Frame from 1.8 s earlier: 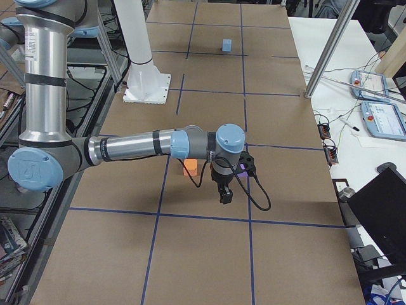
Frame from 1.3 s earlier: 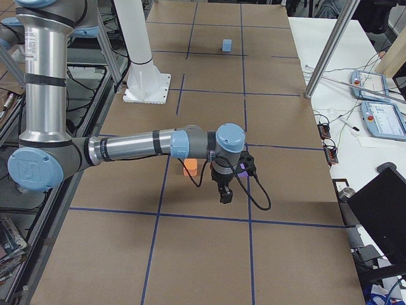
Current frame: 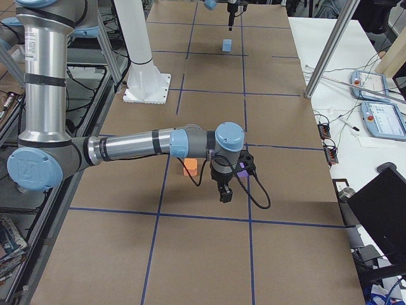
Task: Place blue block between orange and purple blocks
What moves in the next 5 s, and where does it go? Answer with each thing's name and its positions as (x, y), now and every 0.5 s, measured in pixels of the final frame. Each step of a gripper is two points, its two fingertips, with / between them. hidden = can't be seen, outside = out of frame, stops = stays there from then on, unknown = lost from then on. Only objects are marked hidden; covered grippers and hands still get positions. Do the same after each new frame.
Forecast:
blue block: (227, 45) (227, 45) (228, 46) (229, 48) (226, 64) (223, 82) (221, 86) (219, 88) hidden hidden (219, 88)
robot's left gripper: (229, 30)/(228, 35) (225, 41)/(224, 47) (224, 46)/(223, 52) (226, 49)/(225, 54) (230, 58)/(230, 63) (221, 81)/(222, 86) (219, 85)/(220, 92) (232, 60)/(232, 68) (239, 31)/(237, 37) (235, 4)/(233, 10) outside/(224, 4)
robot's right gripper: (215, 179)/(222, 200) (215, 180)/(222, 200) (215, 180)/(222, 200) (215, 180)/(222, 200) (215, 180)/(222, 200) (215, 180)/(222, 200) (215, 180)/(222, 200) (218, 176)/(225, 196) (230, 157)/(237, 175) (237, 118)/(241, 133) (227, 91)/(229, 102)

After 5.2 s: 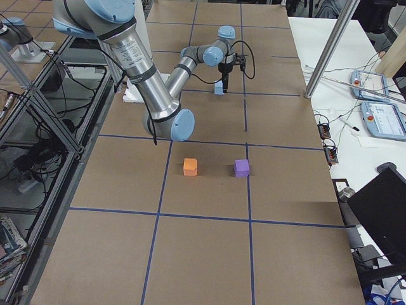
blue block: (219, 88) (219, 88) (219, 88) (220, 88) (220, 90) (227, 102) (228, 117) (222, 136) (215, 155) hidden hidden
robot's right gripper: (225, 83)/(225, 93) (224, 77)/(224, 86) (221, 79)/(221, 89) (220, 83)/(219, 92) (221, 86)/(221, 92) (228, 94)/(228, 100) (228, 122)/(230, 129) (219, 147)/(220, 156) (214, 157)/(214, 166) (219, 152)/(220, 167) (223, 169)/(228, 187)

